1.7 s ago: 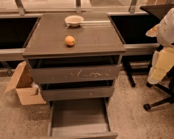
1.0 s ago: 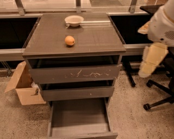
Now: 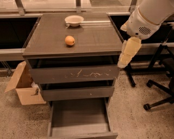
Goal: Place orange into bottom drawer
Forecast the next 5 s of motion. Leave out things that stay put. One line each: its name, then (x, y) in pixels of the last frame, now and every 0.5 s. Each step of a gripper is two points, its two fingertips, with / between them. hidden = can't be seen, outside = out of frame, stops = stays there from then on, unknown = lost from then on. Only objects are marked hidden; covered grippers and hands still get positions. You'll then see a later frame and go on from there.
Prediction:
orange: (70, 41) (70, 41) (70, 41) (70, 41) (70, 41) (70, 41) (70, 41) (70, 41) (69, 41) (70, 42) (70, 37)
robot gripper: (121, 66)/(121, 28) (114, 61)/(115, 25) (104, 55)/(105, 22) (93, 50)/(95, 21) (84, 49)/(87, 23) (77, 47)/(81, 25) (70, 46)/(76, 25) (63, 45)/(70, 28) (64, 44)/(67, 36) (65, 46)/(68, 39) (65, 41)/(67, 34)

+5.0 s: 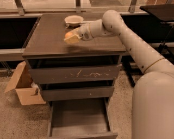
orange: (70, 37) (67, 30) (67, 32) (69, 38) (71, 45) (78, 61) (79, 66) (85, 80) (89, 92) (93, 97) (98, 101)
robot gripper: (65, 41)/(67, 34) (62, 35)/(64, 26) (62, 37)/(65, 28) (65, 43)/(67, 34) (67, 50)/(69, 40) (73, 66)/(75, 57) (75, 71)/(76, 61) (82, 85)/(82, 76) (86, 97)/(86, 88) (91, 102)/(90, 93) (95, 107)/(95, 98)

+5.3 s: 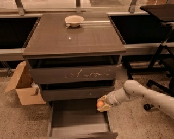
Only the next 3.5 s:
orange: (101, 105) (98, 106) (92, 108) (90, 110) (88, 112) (88, 114) (89, 117) (89, 118)
robot gripper: (98, 110)/(98, 101) (96, 111)/(96, 102) (90, 113)/(90, 105) (87, 115)/(87, 107) (86, 116)/(86, 109) (86, 118)/(86, 111) (87, 121)/(87, 114) (87, 122)/(87, 115)

